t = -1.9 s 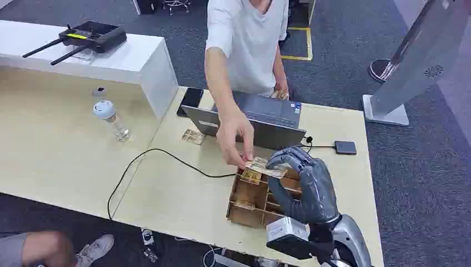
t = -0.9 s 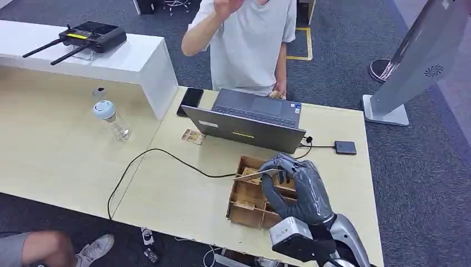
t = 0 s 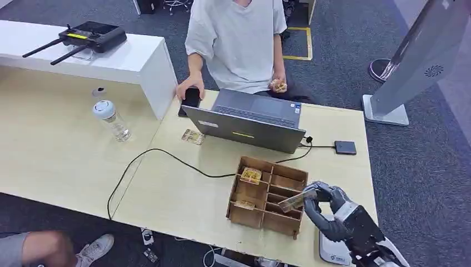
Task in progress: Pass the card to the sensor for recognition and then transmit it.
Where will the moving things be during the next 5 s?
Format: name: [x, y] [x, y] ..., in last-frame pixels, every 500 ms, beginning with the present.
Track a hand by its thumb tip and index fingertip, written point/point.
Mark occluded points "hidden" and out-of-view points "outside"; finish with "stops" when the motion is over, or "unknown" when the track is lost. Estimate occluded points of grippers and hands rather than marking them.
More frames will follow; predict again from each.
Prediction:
beige printed card: [297, 200] [325, 216] [325, 226] [325, 233] [326, 231] [335, 230] [342, 231] [342, 235] [337, 238] [329, 238] [326, 233]
robot hand: [307, 200]/[305, 190] [335, 215]/[333, 206] [335, 226]/[332, 215] [335, 234]/[332, 222] [337, 231]/[336, 219] [345, 230]/[344, 218] [351, 231]/[350, 216] [352, 234]/[350, 217] [346, 236]/[344, 219] [339, 236]/[333, 219] [337, 232]/[331, 217]
human hand on the left: [202, 97]/[183, 100] [194, 90]/[177, 103] [198, 90]/[179, 104] [202, 90]/[181, 104] [205, 93]/[187, 98] [204, 92]/[185, 100] [192, 94]/[178, 108] [187, 94]/[180, 107] [195, 89]/[184, 103] [195, 92]/[186, 100] [190, 91]/[184, 102]
human hand on the right: [272, 85]/[277, 91] [299, 77]/[307, 81] [293, 86]/[300, 91] [288, 93]/[294, 99] [283, 99]/[291, 102] [267, 99]/[273, 104] [252, 97]/[255, 103] [239, 91]/[238, 98] [233, 84]/[234, 91] [242, 70]/[243, 78] [258, 44]/[258, 54]

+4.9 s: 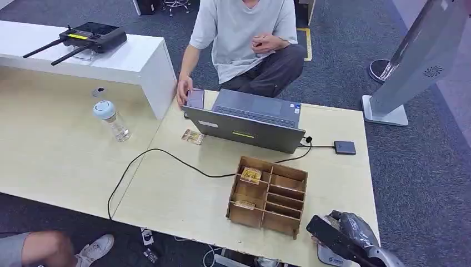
beige printed card: [327, 235] [325, 226] [321, 211] [310, 178] [297, 143] [297, 118] [296, 105] [284, 86] [267, 73] [264, 84] [263, 86]
robot hand: [337, 234]/[330, 218] [334, 224]/[331, 213] [330, 210]/[329, 200] [319, 176]/[317, 167] [306, 143]/[307, 133] [305, 121]/[309, 111] [300, 118]/[309, 96] [292, 121]/[311, 87] [291, 132]/[315, 90] [292, 157]/[314, 108] [277, 185]/[307, 133]
human hand on the left: [191, 91]/[185, 103] [187, 92]/[182, 101] [187, 92]/[182, 101] [190, 91]/[184, 101] [191, 90]/[185, 101] [191, 90]/[185, 100] [191, 90]/[185, 100] [196, 88]/[188, 98] [202, 85]/[192, 96] [200, 86]/[189, 98] [196, 88]/[187, 100]
human hand on the right: [255, 40]/[254, 49] [270, 60]/[275, 70] [275, 74]/[284, 90] [283, 84]/[294, 106] [277, 88]/[292, 114] [272, 90]/[286, 117] [274, 88]/[285, 111] [272, 74]/[275, 93] [263, 64]/[260, 79] [259, 76]/[259, 89] [258, 77]/[259, 92]

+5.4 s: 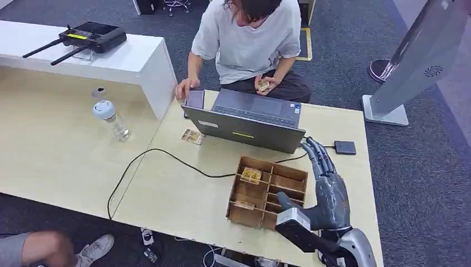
beige printed card: [263, 86] [263, 86] [263, 86] [264, 84] [261, 80] [257, 77] [261, 81] [260, 82] [261, 83] stops
beige printed card: hidden hidden hidden hidden hidden hidden hidden hidden [278, 184] [285, 174] [295, 168]
black smartphone: [194, 103] [194, 103] [194, 103] [186, 104] [182, 104] stops
robot hand: [280, 195]/[303, 144] [279, 198]/[295, 150] [277, 203]/[287, 157] [277, 203]/[285, 159] [280, 201]/[285, 160] [281, 202]/[285, 161] [283, 202]/[284, 166] [284, 197]/[285, 174] [286, 190]/[286, 179] [292, 179]/[291, 170] [301, 176]/[300, 168]
human hand on the left: [194, 87]/[185, 100] [196, 85]/[188, 95] [202, 92]/[186, 98] [208, 87]/[185, 89] [230, 75]/[216, 83] [257, 70]/[259, 86] [262, 79]/[266, 84] [262, 80]/[267, 85] [262, 83]/[268, 85] stops
human hand on the right: [258, 76]/[260, 92] [258, 76]/[259, 92] [258, 77]/[258, 92] [257, 76]/[259, 90] [258, 71]/[262, 87] [262, 53]/[265, 68] [266, 1]/[261, 0] outside outside [304, 17]/[301, 21] [306, 50]/[286, 65]

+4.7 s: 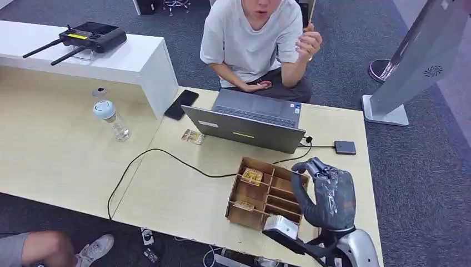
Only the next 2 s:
beige printed card: [288, 171] [300, 166] [301, 157] [289, 138] [268, 110]
robot hand: [295, 176]/[294, 167] [305, 176]/[304, 169] [307, 167]/[305, 159] [293, 147]/[292, 139] [269, 150]/[286, 109]
human hand on the right: [309, 26]/[302, 35] [303, 66]/[275, 85] [305, 86]/[278, 105] [304, 103]/[273, 127] [272, 107]/[261, 107]

